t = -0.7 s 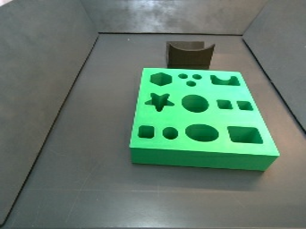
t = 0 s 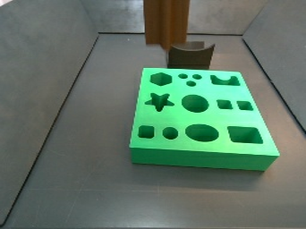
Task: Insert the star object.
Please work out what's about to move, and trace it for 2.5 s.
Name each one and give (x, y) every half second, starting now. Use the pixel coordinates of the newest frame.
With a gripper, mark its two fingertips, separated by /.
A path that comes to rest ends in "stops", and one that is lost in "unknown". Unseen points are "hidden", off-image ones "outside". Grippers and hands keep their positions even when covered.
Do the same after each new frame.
brown star peg: (166, 14) (164, 39) (161, 65) (159, 73) (157, 82) (155, 87)
green shape-sorter board: (199, 116) (199, 116) (199, 116) (197, 115) (194, 115) (193, 114)
robot gripper: outside outside (147, 44)/(177, 45) (146, 53)/(174, 54) (144, 63)/(171, 64) (143, 68)/(170, 70)

